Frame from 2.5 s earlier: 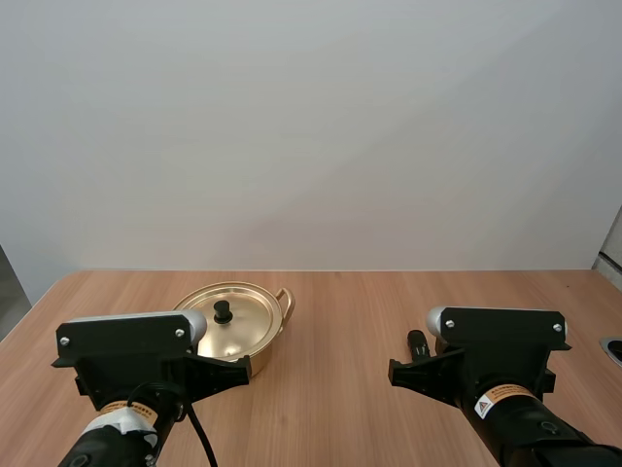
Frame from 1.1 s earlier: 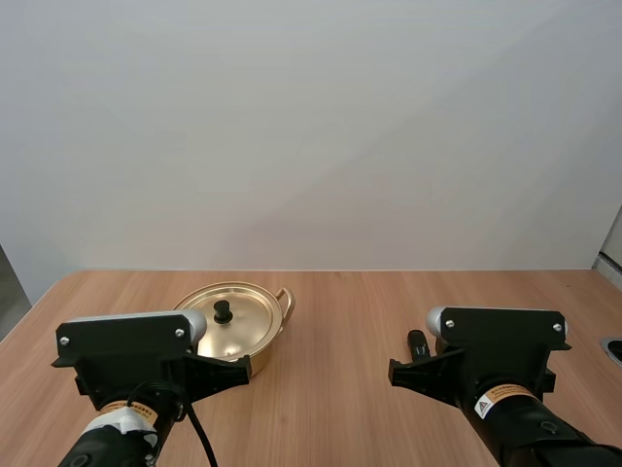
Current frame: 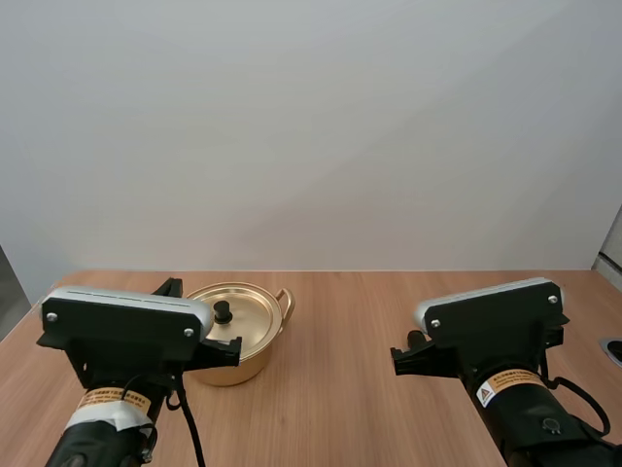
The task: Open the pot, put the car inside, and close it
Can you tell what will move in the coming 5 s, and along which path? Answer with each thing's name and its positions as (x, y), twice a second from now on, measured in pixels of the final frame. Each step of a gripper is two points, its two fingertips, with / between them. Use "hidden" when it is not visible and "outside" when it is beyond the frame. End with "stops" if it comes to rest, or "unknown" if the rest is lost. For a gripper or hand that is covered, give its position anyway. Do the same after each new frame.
robot's left gripper: (175, 286)/(175, 286) (155, 236)/(155, 236) (162, 234)/(162, 234) (177, 248)/(177, 248) (200, 259)/(200, 259) (205, 237)/(205, 237) (201, 264)/(201, 264) (204, 231)/(204, 231) (212, 273)/(212, 273) (199, 258)/(237, 275) (201, 285)/(240, 301)
robot's right gripper: (448, 302)/(448, 302) (448, 302)/(448, 302) (449, 299)/(449, 299) (477, 244)/(477, 244) (453, 277)/(453, 277) (445, 296)/(445, 296) stops

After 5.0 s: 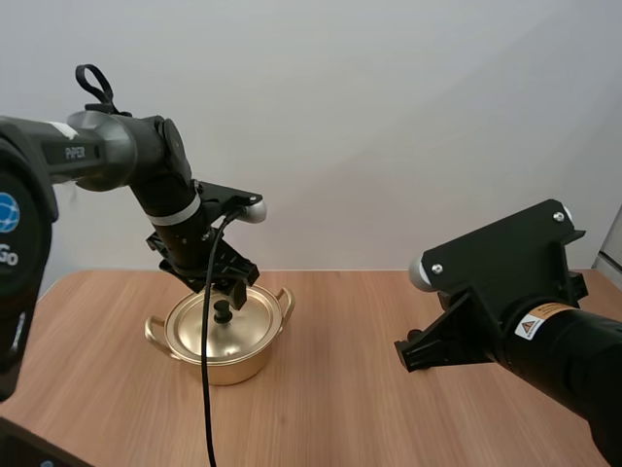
gold pot lid with black knob: (223, 320) (223, 320) (223, 320) (223, 320) (223, 320) (221, 319) (221, 316) (227, 280) (225, 179) hidden hidden
robot's left gripper: (201, 285)/(240, 301) (202, 294)/(239, 309) (202, 295)/(239, 310) (202, 299)/(238, 314) (204, 297)/(237, 311) (206, 299)/(234, 311) (216, 302)/(230, 308) (217, 271)/(232, 277) (207, 120)/(228, 127) outside outside
robot's right gripper: (446, 295)/(446, 295) (446, 295)/(446, 295) (448, 295)/(448, 295) (449, 295)/(449, 295) (449, 295)/(449, 295) (449, 295)/(449, 295) (449, 295)/(449, 295) (450, 295)/(450, 295) (449, 295)/(449, 295) (445, 295)/(445, 295) (454, 262)/(454, 262)

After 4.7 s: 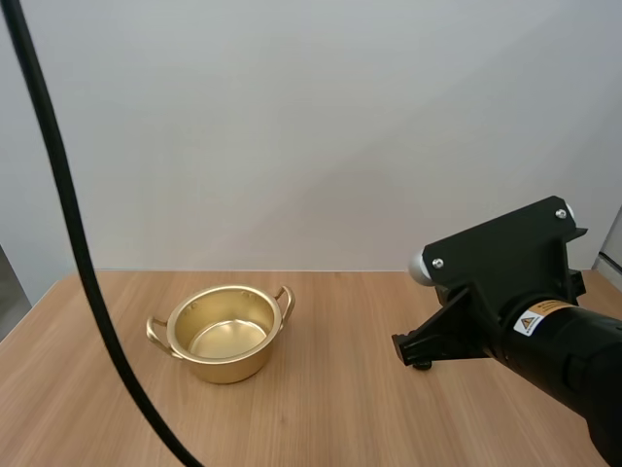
black toy car: (419, 349) (419, 349) (419, 349) (419, 349) (419, 349) (419, 349) (419, 349) (424, 352) (425, 275) (371, 272) (303, 293)
robot's right gripper: (444, 291)/(444, 291) (452, 259)/(452, 259) (441, 261)/(441, 261) (425, 308)/(425, 308) (404, 317)/(439, 305) (402, 330)/(437, 320) (401, 344)/(434, 334) (410, 348)/(428, 341) (412, 284)/(430, 275) (346, 197)/(363, 186) (215, 230)/(232, 217)

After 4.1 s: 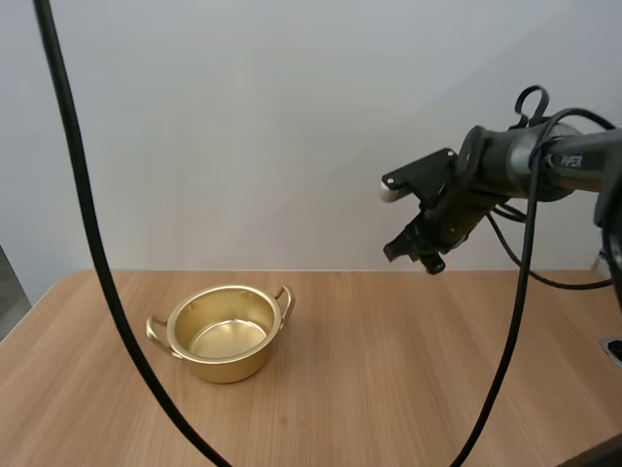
black toy car: (426, 256) (357, 277) (289, 297) (221, 318) (224, 325) (228, 332) (230, 336) (229, 335) stops
robot's right gripper: (410, 253)/(428, 244) (306, 193)/(324, 184) (195, 255)/(211, 241) (202, 317)/(214, 302) (211, 327)/(222, 311) (217, 337)/(227, 321) (216, 335)/(226, 319) (214, 333)/(225, 316) stops

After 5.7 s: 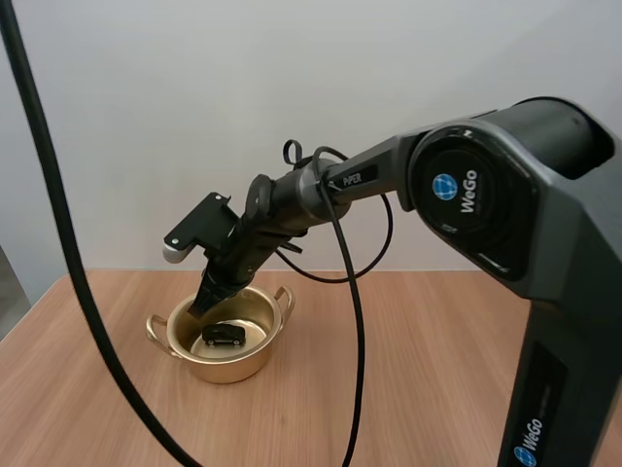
gold pot lid with black knob: hidden hidden hidden hidden (160, 62) (188, 187) (206, 260) (219, 291) (222, 308) (222, 318) (222, 321)
robot's left gripper: outside outside outside outside (132, 34)/(163, 48) (177, 176)/(198, 185) (198, 244)/(215, 252) (211, 270)/(227, 276) (214, 287)/(229, 293) (215, 297)/(230, 303) (214, 301)/(229, 308)
robot's right gripper: (211, 290)/(212, 289) (221, 230)/(221, 230) (309, 144)/(309, 144) (467, 150)/(467, 150) (469, 168)/(469, 168) (464, 174)/(464, 174) (459, 179)/(459, 179) (458, 181)/(458, 181) stops

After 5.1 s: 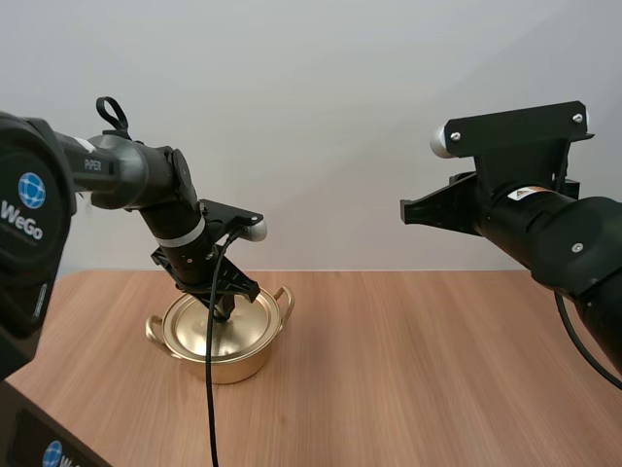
robot's left gripper: (214, 301)/(229, 308) (214, 302)/(229, 309) (203, 298)/(241, 313) (201, 238)/(243, 253) (153, 89)/(217, 91) (116, 100)/(199, 104) (84, 187)/(173, 197) (116, 269)/(189, 267) (133, 279)/(201, 275) (176, 308)/(233, 308) (205, 319)/(206, 319)

